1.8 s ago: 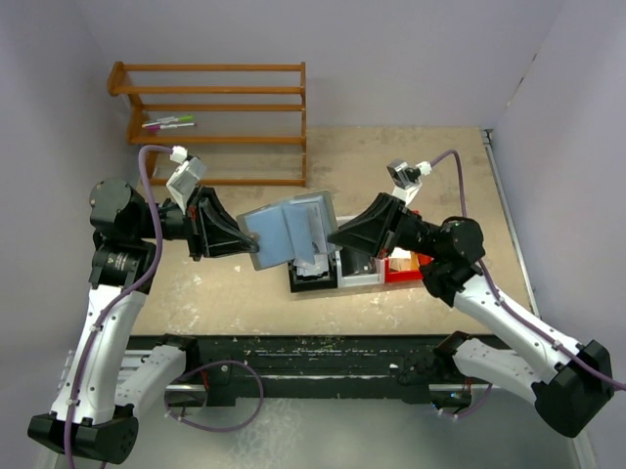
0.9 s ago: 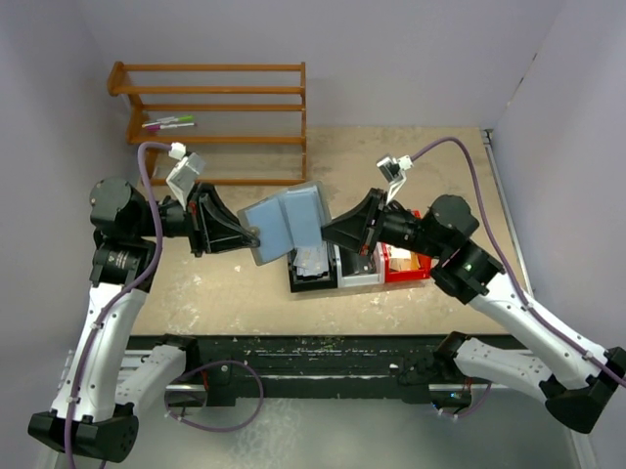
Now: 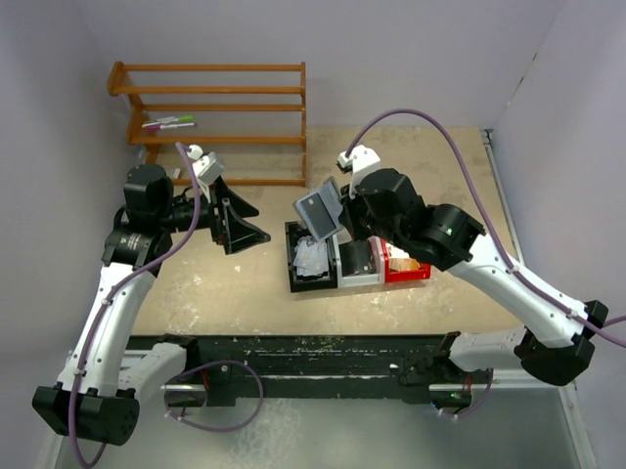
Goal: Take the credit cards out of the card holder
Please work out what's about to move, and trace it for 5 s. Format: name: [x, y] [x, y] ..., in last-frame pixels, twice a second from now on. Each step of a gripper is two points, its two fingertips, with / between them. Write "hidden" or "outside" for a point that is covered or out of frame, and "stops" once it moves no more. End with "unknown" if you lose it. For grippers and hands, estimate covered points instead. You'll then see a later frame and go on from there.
grey card holder with blue sleeves: [321, 209] [306, 209] [283, 215] [280, 215] [280, 216] [282, 219] [280, 217] [279, 220] [280, 222] stops
black credit card: [318, 214] [299, 216] [270, 222] [265, 221] [265, 222] [266, 224] [267, 222] [268, 225] stops
silver credit card: hidden [317, 202] [298, 209] [299, 210] [300, 212] [301, 215] [300, 213] [299, 217] [299, 219] stops
robot's left gripper: [260, 214]/[270, 235] [262, 210]/[272, 228] [267, 217]/[271, 229] [268, 232]/[265, 240] [267, 233]/[266, 237] [267, 235]/[267, 237] [268, 235]/[267, 237] [269, 233]/[269, 235] [269, 237]/[269, 238] stops
robot's right gripper: [343, 216]/[343, 215] [331, 216]/[331, 216] [306, 221]/[306, 221] [307, 223]/[307, 223] [310, 225]/[310, 225] [314, 227]/[317, 224] [342, 187]/[353, 185] [308, 210]/[309, 202] [287, 219]/[288, 214] [279, 228]/[280, 225] [275, 233]/[275, 233]

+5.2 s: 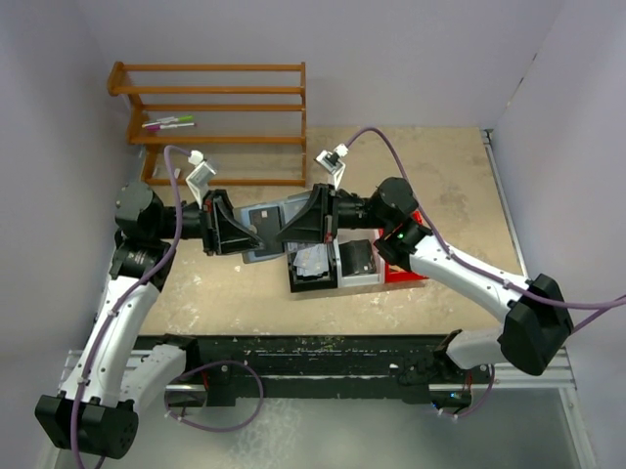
black credit card: [266, 232] [265, 235] [269, 235] [278, 233] [288, 229] [331, 216] [354, 229] [359, 250] [358, 258] stops
robot's left gripper: [267, 242]/[266, 244] [265, 246]/[264, 248] [264, 247]/[263, 249] [264, 246]/[263, 249] [265, 244]/[264, 246] [264, 242]/[264, 245] [264, 243]/[263, 245] [262, 245]/[262, 247] [261, 242]/[261, 245] [261, 238]/[260, 241] [264, 230]/[260, 251]
robot's right gripper: [275, 234]/[275, 234] [280, 236]/[280, 236] [283, 235]/[283, 235] [293, 232]/[292, 231] [287, 234]/[287, 234] [339, 220]/[339, 220] [361, 234]/[361, 234] [354, 250]/[355, 250] [342, 211]/[362, 213] [306, 229]/[307, 220] [302, 230]/[302, 230]

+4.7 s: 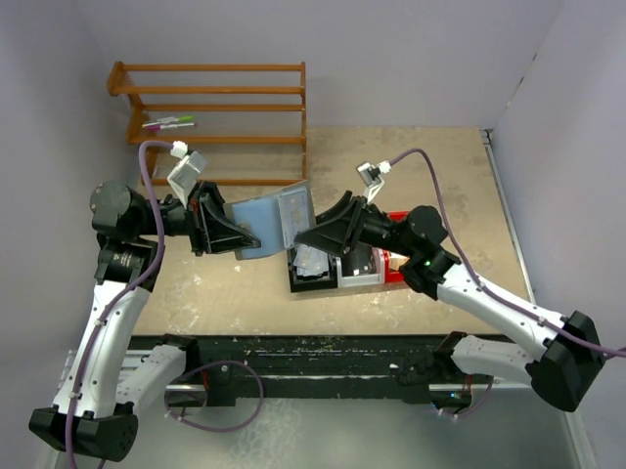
grey card holder with blue sleeves: [272, 221] [276, 238] [281, 255] [263, 270] [260, 272] [266, 265] [266, 267] [275, 277] [285, 273] [289, 265] [288, 263]
silver credit card: [294, 217] [294, 230] [294, 243] [275, 254] [268, 255] [273, 246] [266, 246] [267, 257] [273, 254] [275, 247] [269, 251]
robot's left gripper: [261, 238]/[260, 241] [265, 226]/[262, 251] [261, 217]/[262, 249] [267, 227]/[267, 250] [267, 248]/[267, 250] [268, 229]/[268, 230] [268, 228]/[267, 242] [267, 241]/[266, 255] [267, 258]/[267, 260] [270, 241]/[270, 243] [271, 236]/[269, 249]
robot's right gripper: [296, 233]/[297, 226] [298, 221]/[299, 221] [304, 251]/[305, 250] [283, 263]/[284, 263] [274, 266]/[279, 257] [280, 254]/[283, 246] [270, 249]/[270, 249] [271, 263]/[272, 262] [268, 259]/[274, 248] [283, 249]/[289, 239] [277, 245]/[277, 245]

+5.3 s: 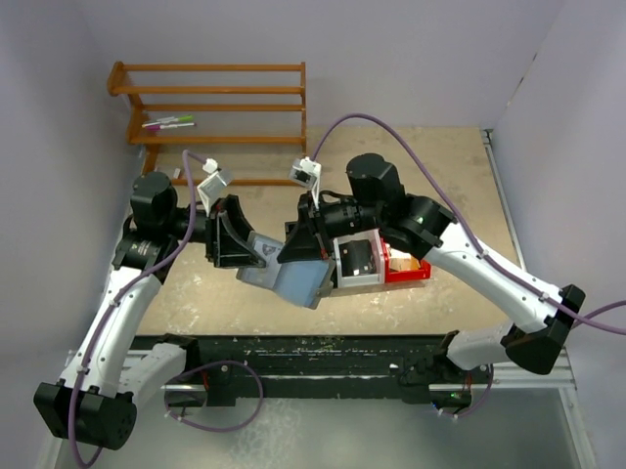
grey card holder with blue sleeves: [286, 270] [288, 264] [290, 235] [290, 230] [289, 231] [287, 231] [287, 234] [288, 238] [287, 232] [285, 229] [286, 236]
silver credit card: [262, 262] [267, 257] [271, 234] [271, 229] [272, 230] [269, 229] [270, 233] [272, 237] [270, 231] [267, 228] [271, 235]
robot's left gripper: [270, 251]/[266, 262] [269, 257]/[268, 259] [271, 231]/[272, 233] [271, 228]/[272, 229] [274, 229]/[274, 230] [271, 229]/[271, 230] [270, 230]/[270, 231] [272, 236]/[272, 237] [272, 231]/[272, 232] [270, 228]/[270, 229] [272, 235]/[271, 236]
robot's right gripper: [276, 255]/[276, 255] [278, 253]/[281, 244] [324, 197]/[338, 188] [279, 239]/[289, 234] [280, 236]/[285, 234] [279, 239]/[280, 238] [281, 237]/[281, 237] [294, 240]/[294, 240] [283, 235]/[286, 233] [279, 232]/[279, 232] [287, 239]/[287, 239]

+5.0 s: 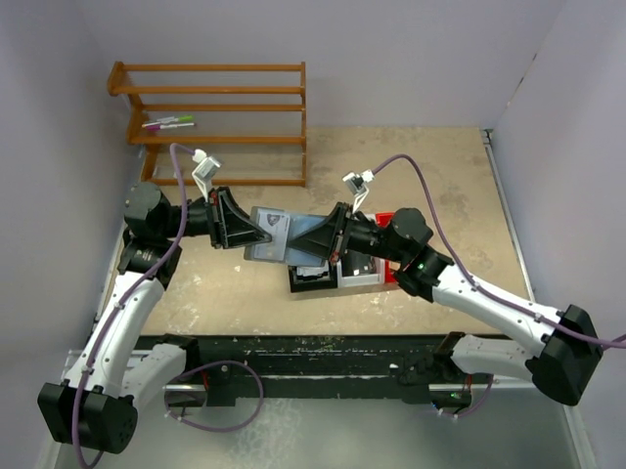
silver credit card: [271, 235] [271, 235] [268, 230] [270, 233] [273, 236] [275, 239] [276, 241] [277, 243] [275, 239] [277, 243] [284, 246]

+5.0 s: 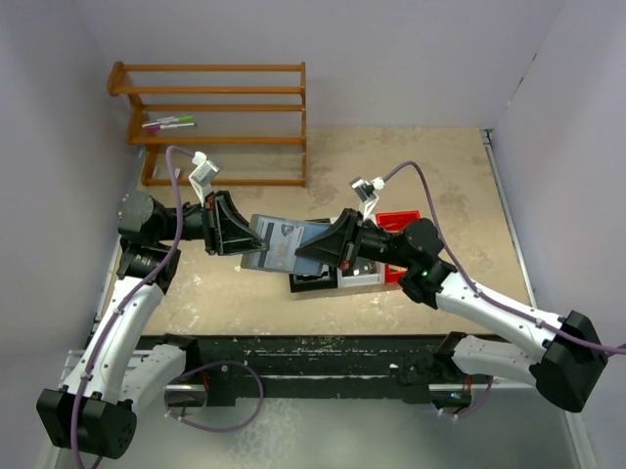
grey card holder with blue sleeves: [286, 245] [286, 244] [285, 241] [279, 223] [280, 227] [281, 237] [282, 242] [281, 245] [281, 245] [284, 247] [285, 249]
silver credit card: [284, 246] [285, 245] [314, 240] [341, 241] [326, 242] [314, 255] stops
robot's left gripper: [269, 243]/[269, 245] [270, 242]/[269, 243] [271, 238]/[270, 240] [267, 221]/[267, 223] [264, 228]/[264, 230] [263, 238]/[263, 240] [263, 242]/[263, 245] [263, 243]/[263, 246] [264, 239]/[264, 242] [263, 242]/[262, 252] [264, 236]/[264, 249]
robot's right gripper: [294, 248]/[294, 248] [291, 247]/[291, 245] [324, 241]/[324, 241] [350, 238]/[350, 238] [324, 240]/[324, 240] [301, 243]/[307, 243] [312, 211]/[332, 208] [307, 220]/[311, 207] [291, 238]/[292, 237] stops

